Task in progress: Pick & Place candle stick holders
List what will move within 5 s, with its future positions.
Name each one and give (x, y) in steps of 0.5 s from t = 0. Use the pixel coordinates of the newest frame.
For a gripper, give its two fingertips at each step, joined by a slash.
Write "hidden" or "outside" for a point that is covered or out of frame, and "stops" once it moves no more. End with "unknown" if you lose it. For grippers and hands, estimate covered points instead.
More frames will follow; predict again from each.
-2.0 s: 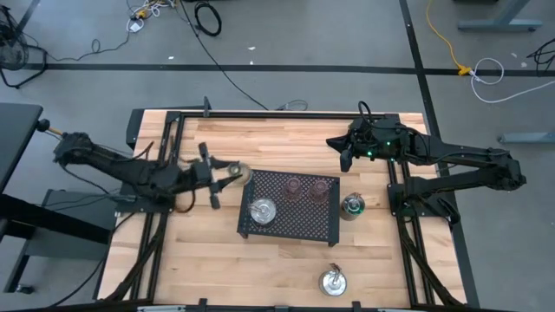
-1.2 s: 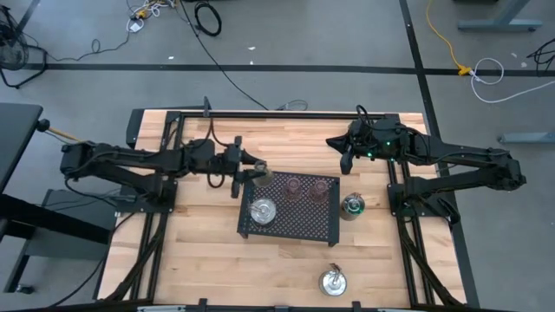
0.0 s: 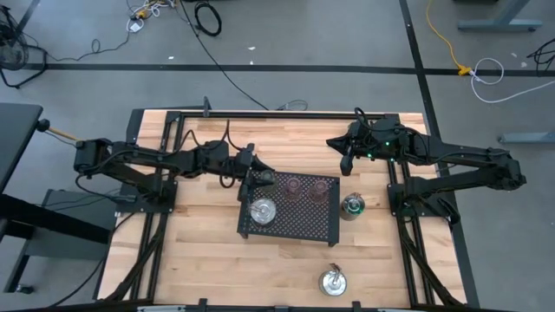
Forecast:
robot's left gripper: (274, 171)/(273, 183) (276, 167)/(274, 180) (263, 155)/(260, 170) (262, 171)/(258, 186) (261, 190)/(254, 204) (260, 193)/(254, 207) stops
robot's right gripper: (326, 142)/(326, 141) (326, 143)/(327, 143) (346, 178)/(347, 177) (361, 204)/(361, 203) (367, 207)/(369, 205) (362, 201)/(369, 197) (361, 203)/(368, 199) (357, 212)/(364, 208) (365, 211)/(365, 211) (378, 201)/(378, 201) (367, 193)/(367, 193)

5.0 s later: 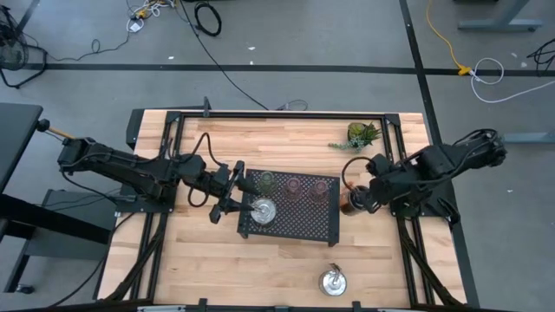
glass jar with silver lid: (355, 201) (332, 225) (304, 227) (295, 221) (291, 218) stops
robot's right gripper: (367, 193)/(367, 193) (344, 219)/(344, 219) (314, 212)/(314, 212) (303, 206)/(303, 206) (300, 207)/(300, 207) (298, 205)/(299, 205) (295, 207)/(297, 204) (300, 201)/(302, 198) (337, 242)/(338, 239) (352, 292)/(353, 290) (351, 285)/(352, 284)

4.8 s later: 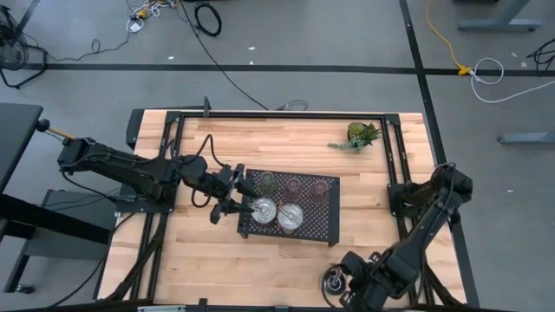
glass jar with silver lid: (333, 283) (333, 283) (333, 283) (333, 283) (333, 283) (334, 284) (334, 281) (329, 269) (326, 244) (323, 234) (321, 224)
robot's right gripper: (353, 290)/(354, 288) (347, 284)/(350, 280) (342, 282)/(348, 277) (341, 279)/(345, 276) (340, 279)/(344, 276) (342, 279)/(344, 277) (344, 273)/(344, 273) (343, 260)/(343, 260) (336, 235)/(336, 235) (337, 222)/(337, 222) (330, 209)/(330, 209)

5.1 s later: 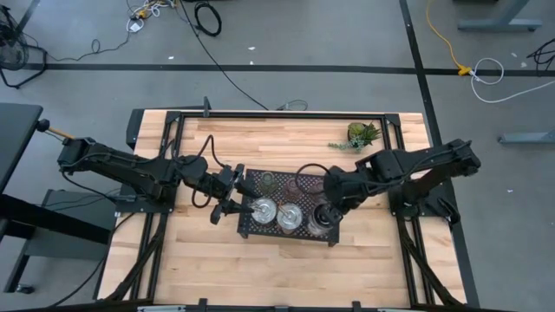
robot's left gripper: (260, 198)/(254, 211) (260, 198)/(254, 211) (260, 198)/(254, 211) (260, 198)/(254, 211) (260, 198)/(254, 211) (259, 198)/(254, 211) (235, 185)/(228, 198) (219, 179)/(216, 192) (222, 178)/(220, 191) (221, 162)/(222, 175) (228, 160)/(228, 172)
robot's right gripper: (332, 209)/(332, 209) (331, 211)/(331, 211) (329, 211)/(329, 211) (326, 212)/(329, 209) (329, 213)/(331, 210) (337, 192)/(338, 190) (356, 191)/(357, 189) (364, 178)/(366, 177) (366, 174)/(367, 173) (367, 171)/(368, 169) (368, 161)/(369, 160)

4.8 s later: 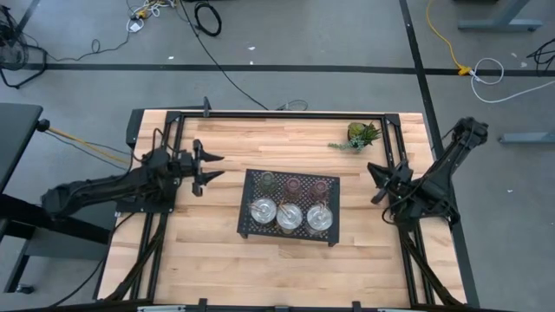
robot's left gripper: (224, 159)/(225, 172) (232, 159)/(232, 172) (234, 160)/(233, 172) (234, 161)/(233, 172) (202, 163)/(199, 179) (150, 175)/(145, 193) (154, 181)/(147, 198) (157, 177)/(151, 195) (158, 175)/(153, 192) (195, 184)/(188, 199) (219, 170)/(218, 183)
robot's right gripper: (367, 166)/(368, 165) (370, 157)/(371, 156) (366, 162)/(367, 161) (358, 200)/(359, 199) (357, 230)/(357, 229) (357, 203)/(356, 203) (354, 198)/(353, 197) (351, 174)/(352, 172) stops

